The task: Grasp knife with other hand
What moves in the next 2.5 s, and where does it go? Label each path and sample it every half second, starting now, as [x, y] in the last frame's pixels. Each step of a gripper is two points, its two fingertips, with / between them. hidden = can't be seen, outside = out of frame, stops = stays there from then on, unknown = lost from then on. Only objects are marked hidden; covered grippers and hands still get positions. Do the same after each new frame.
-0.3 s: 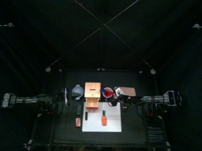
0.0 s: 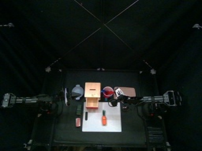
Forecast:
red plastic knife: [113, 94] [113, 94] [113, 97] [112, 103] [108, 108] [106, 110]
robot's left gripper: [80, 95]/[80, 95] [80, 95]/[80, 95] [80, 95]/[80, 95] [83, 96]/[83, 97] [92, 104]/[91, 111] [99, 107]/[99, 114]
robot's right gripper: [114, 94]/[113, 92] [115, 95]/[114, 93] [119, 99]/[118, 97] [120, 104]/[120, 101] [116, 110]/[116, 107] [115, 110]/[114, 108]

